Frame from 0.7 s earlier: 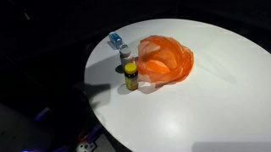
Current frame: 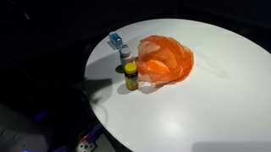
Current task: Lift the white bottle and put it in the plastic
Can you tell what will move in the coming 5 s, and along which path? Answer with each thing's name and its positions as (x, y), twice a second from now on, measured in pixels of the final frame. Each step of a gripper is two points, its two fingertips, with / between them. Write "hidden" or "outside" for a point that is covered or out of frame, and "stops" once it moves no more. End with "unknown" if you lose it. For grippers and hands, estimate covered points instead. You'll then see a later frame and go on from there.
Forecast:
white bottle: (127, 60) (127, 60) (127, 60) (126, 57) (126, 54) (126, 50) (142, 35) (155, 42) (165, 49) (162, 59) (161, 66)
black robot gripper: outside outside (117, 35)/(138, 42) (118, 38)/(135, 44) (119, 40)/(133, 45) (120, 41)/(132, 45) (136, 24)/(148, 29) (149, 31)/(161, 36) (159, 39)/(172, 44) (158, 49)/(169, 55) (155, 51)/(169, 58)

